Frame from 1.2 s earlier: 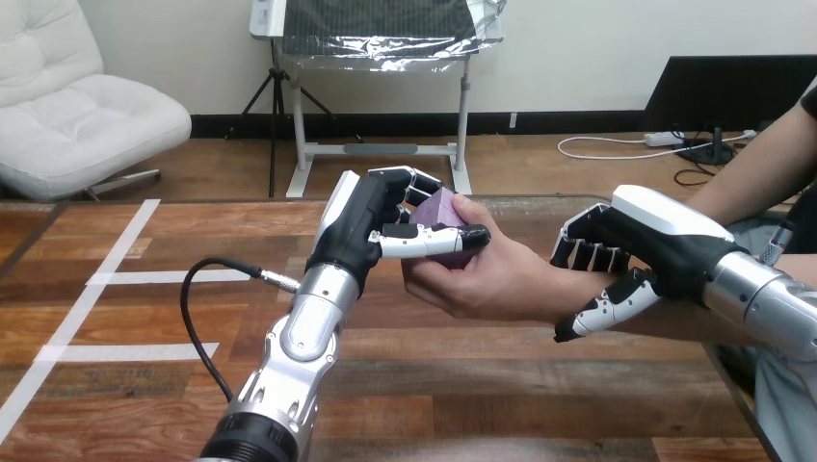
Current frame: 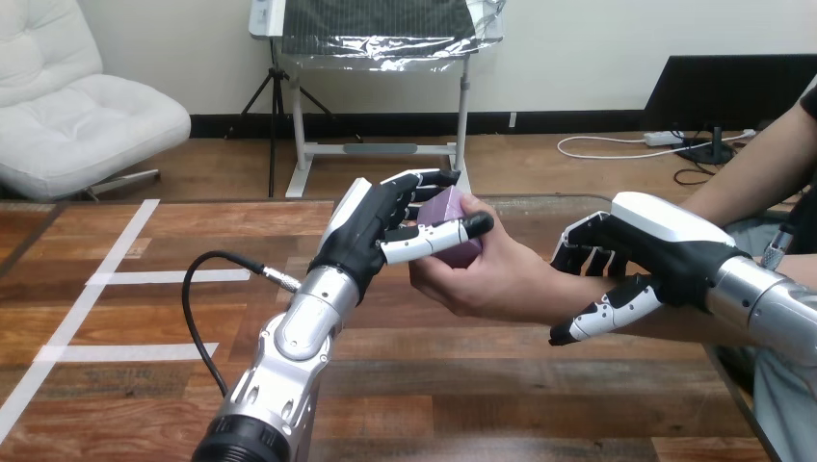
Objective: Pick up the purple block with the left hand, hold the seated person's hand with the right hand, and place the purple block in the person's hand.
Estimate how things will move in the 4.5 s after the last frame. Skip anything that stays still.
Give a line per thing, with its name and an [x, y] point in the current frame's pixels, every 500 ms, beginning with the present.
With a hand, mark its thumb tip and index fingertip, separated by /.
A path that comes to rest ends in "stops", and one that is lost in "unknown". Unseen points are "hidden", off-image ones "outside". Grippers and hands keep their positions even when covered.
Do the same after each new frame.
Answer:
purple block: [449, 228] [449, 236] [446, 248] [446, 250] [447, 252] [448, 254] [449, 256] [449, 256] [451, 268] [448, 283]
left robot hand: [492, 221]/[458, 176] [484, 195]/[448, 168] [465, 182]/[442, 170] [452, 184]/[432, 175] [438, 182]/[424, 166] [415, 182]/[411, 152] [378, 182]/[382, 149] [334, 196]/[346, 154] [289, 214]/[318, 168] [246, 230]/[300, 182]
right robot hand: [551, 338]/[555, 271] [546, 339]/[554, 273] [535, 334]/[529, 246] [533, 321]/[530, 225] [535, 298]/[534, 209] [541, 278]/[537, 201] [548, 263]/[534, 197] [552, 255]/[515, 199] [559, 273]/[496, 204] [576, 281]/[492, 195]
person's left hand: [463, 198]/[414, 255] [466, 211]/[412, 253] [457, 216]/[408, 251] [459, 220]/[410, 254] [460, 221]/[411, 256] [462, 224]/[412, 258] [462, 225]/[412, 259] [463, 224]/[412, 259] [468, 234]/[416, 272] [467, 246]/[414, 291]

